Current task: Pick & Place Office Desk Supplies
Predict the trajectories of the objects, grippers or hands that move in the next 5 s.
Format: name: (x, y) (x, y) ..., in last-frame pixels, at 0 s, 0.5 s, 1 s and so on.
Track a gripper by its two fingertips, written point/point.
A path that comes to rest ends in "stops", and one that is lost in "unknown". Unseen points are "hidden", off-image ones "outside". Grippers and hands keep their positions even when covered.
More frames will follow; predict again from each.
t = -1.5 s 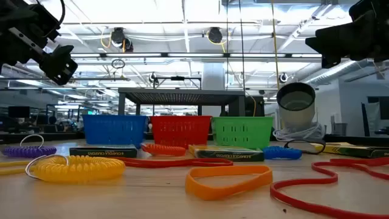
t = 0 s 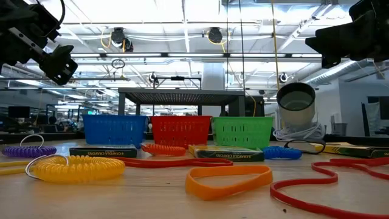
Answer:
robot's left gripper: (70, 48)/(32, 14) (70, 48)/(32, 14) (83, 43)/(52, 14) (100, 50)/(83, 27) (105, 70)/(104, 66) (107, 72)/(107, 70) (108, 73)/(108, 71) (108, 73)/(108, 72) (109, 67)/(109, 65) (109, 59)/(109, 56) (109, 59)/(110, 58)
robot's right gripper: (316, 58)/(308, 63) (316, 58)/(308, 63) (316, 58)/(308, 63) (316, 58)/(308, 63) (316, 56)/(308, 61) (318, 36)/(309, 46) (301, 61)/(298, 67) (296, 14)/(296, 15) (298, 14)/(298, 14) (308, 91)/(308, 91) (324, 112)/(324, 113)

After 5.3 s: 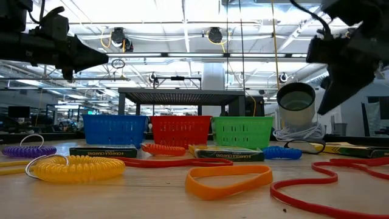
yellow and green crayon box: (353, 150) (351, 150) (337, 141) (323, 131) (272, 68) (252, 75) (232, 93) (218, 116) (217, 127) stops
red plastic basket: (181, 131) (181, 131) (181, 131) (181, 131) (174, 131) stops
robot's left gripper: (109, 59)/(110, 57) (110, 59)/(110, 57) (109, 63)/(110, 61) (109, 63)/(110, 61) (109, 63)/(110, 61) (110, 53)/(110, 51) (108, 39)/(108, 37) (109, 41)/(109, 39) (109, 41)/(109, 39) (108, 42)/(108, 39) (91, 15)/(87, 10)
robot's right gripper: (325, 119)/(323, 120) (337, 153)/(332, 154) (333, 154)/(332, 155) (310, 120)/(310, 120) (273, 42)/(273, 42) (256, 55)/(256, 55) (235, 81)/(235, 81) (235, 77)/(233, 77) (233, 23)/(228, 30) outside/(234, 4) (243, 32)/(232, 47)

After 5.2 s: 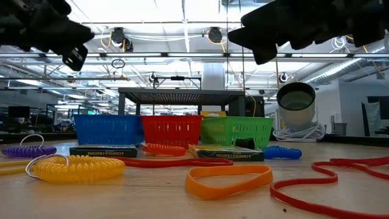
purple coil keychain: (29, 150) (29, 150) (29, 150) (29, 150) (29, 150) (29, 150) (29, 150) (36, 143) (72, 112) (108, 80) (130, 59)
robot's left gripper: (94, 37)/(90, 32) (69, 58)/(64, 55) (46, 104)/(42, 102) (46, 107)/(41, 105) (48, 108)/(36, 103) (46, 126)/(38, 123) (47, 129)/(38, 125) (44, 143)/(35, 144) (28, 144)/(27, 144) (106, 66)/(106, 66) (127, 45)/(127, 45)
robot's right gripper: (241, 35)/(230, 48) (242, 41)/(231, 52) (236, 46)/(227, 55) (234, 54)/(227, 63) stops

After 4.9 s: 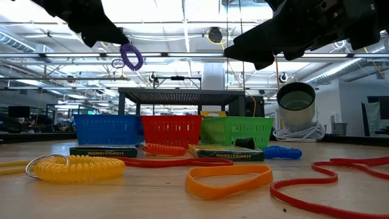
purple coil keychain: (131, 57) (125, 66) hidden hidden hidden hidden hidden hidden hidden hidden hidden
robot's left gripper: (129, 42)/(129, 41) (126, 52)/(126, 50) (121, 56)/(117, 46) (50, 115)/(43, 113) (11, 111)/(5, 109) outside outside outside outside outside outside

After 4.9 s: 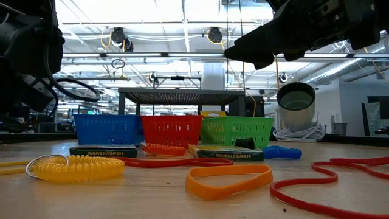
yellow and green crayon box: hidden hidden (17, 122) (72, 73) (131, 31) (166, 17) (193, 18) (211, 34) (229, 51) (236, 77) (240, 95)
robot's left gripper: outside outside outside (59, 40)/(59, 40) (135, 11)/(135, 11) (166, 4)/(166, 4) (171, 1)/(171, 1) (169, 2)/(170, 1) (166, 4)/outside (159, 10)/(160, 4) (158, 11)/(159, 5)
robot's right gripper: (235, 57)/(227, 64) (235, 57)/(227, 64) (235, 56)/(227, 63) (232, 46)/(224, 55) outside/(200, 13) outside/(194, 8) (194, 15)/(194, 20) (211, 26)/(211, 27) (239, 54)/(240, 54) (245, 82)/(246, 82) (243, 88)/(246, 86)

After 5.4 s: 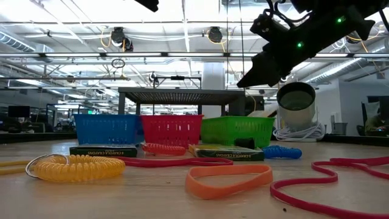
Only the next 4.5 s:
blue plastic basket: (109, 130) (109, 130) (109, 130) (109, 130) (109, 130) (109, 130) (109, 130) (109, 130) (117, 130) (123, 124)
red plastic basket: (172, 131) (172, 131) (172, 131) (172, 131) (172, 131) (172, 131) (172, 131) (172, 131) (180, 131) (185, 131)
green plastic basket: (238, 133) (238, 133) (238, 133) (238, 133) (238, 133) (238, 133) (238, 133) (238, 133) (241, 133) (246, 133)
yellow and green crayon box: (103, 151) (103, 151) (103, 151) (103, 151) (103, 151) (103, 151) (103, 151) (103, 151) (110, 152) (116, 155)
orange coil keychain: (163, 150) (163, 150) (163, 150) (163, 150) (163, 150) (163, 150) (163, 150) (163, 150) (167, 150) (174, 150)
yellow coil keychain: (77, 168) (77, 168) (77, 168) (77, 168) (77, 168) (77, 168) (77, 168) (77, 168) (77, 168) (55, 179)
robot's left gripper: (158, 11)/(159, 5) (158, 11)/(158, 6) (125, 67)/(120, 65) (95, 123)/(87, 125) (104, 114)/(104, 114) (99, 115)/(99, 115) (102, 122)/(101, 122) (99, 131)/(99, 131) (91, 144)/(91, 144) (81, 170)/(81, 170)
robot's right gripper: (240, 90)/(243, 87) (221, 60)/(224, 61) outside stops

